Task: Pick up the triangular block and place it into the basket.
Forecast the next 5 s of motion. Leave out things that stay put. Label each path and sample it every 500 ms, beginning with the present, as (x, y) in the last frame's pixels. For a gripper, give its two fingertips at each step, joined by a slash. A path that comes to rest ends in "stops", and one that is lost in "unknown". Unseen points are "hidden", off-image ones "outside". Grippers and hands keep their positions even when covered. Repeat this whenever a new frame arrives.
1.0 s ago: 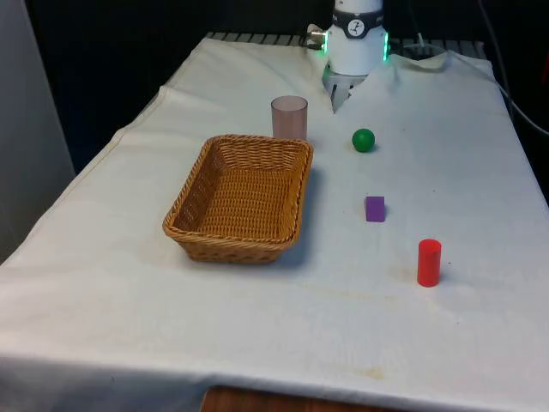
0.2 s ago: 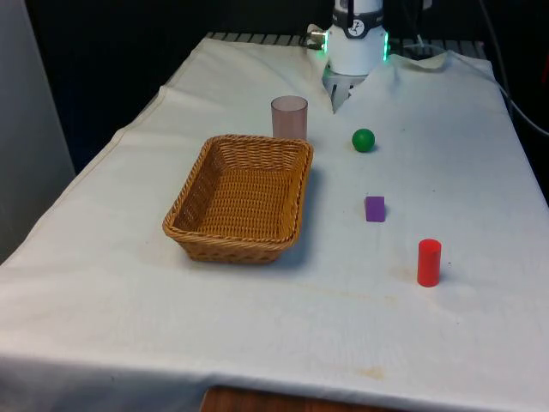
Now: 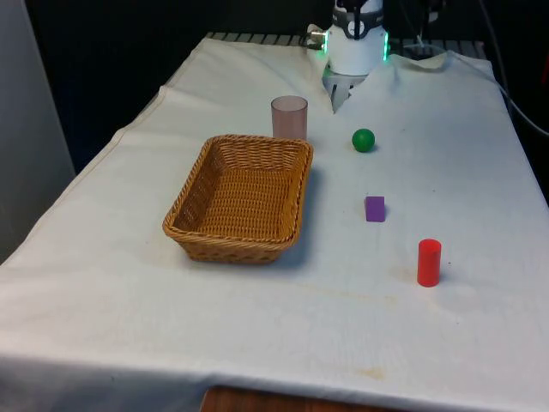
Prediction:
purple triangular block: (375, 209) (375, 209) (375, 209) (375, 209) (375, 209) (375, 209) (375, 209) (374, 209) (370, 191) (364, 168) (359, 146)
black robot gripper: (357, 39)/(423, 41) (377, 72)/(443, 73) (382, 100)/(448, 103) (372, 122)/(437, 127) (358, 149)/(419, 154) (346, 176)/(404, 181) (346, 195)/(403, 200) (360, 208)/(389, 211) (358, 192)/(382, 195) (351, 170)/(377, 173) (345, 148)/(371, 151)

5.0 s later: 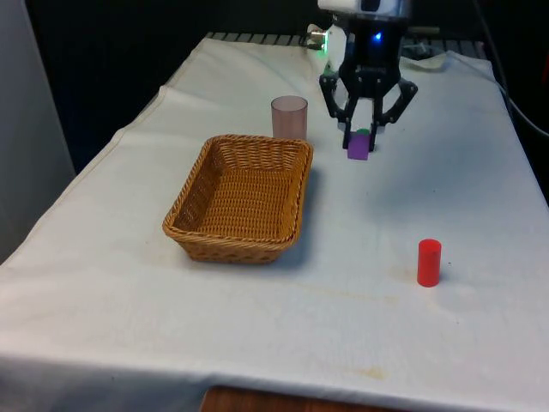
purple triangular block: (359, 146) (318, 140) (278, 149) (250, 167) (241, 185) (239, 193) (234, 191) (226, 183) (227, 191) stops
black robot gripper: (345, 148)/(371, 151) (305, 142)/(330, 145) (265, 150)/(290, 154) (238, 168)/(261, 174) (229, 185)/(252, 191) (227, 192)/(254, 199) (222, 190)/(260, 199) (214, 183)/(270, 197) (216, 180)/(270, 195) (216, 176)/(273, 188) (222, 153)/(279, 165)

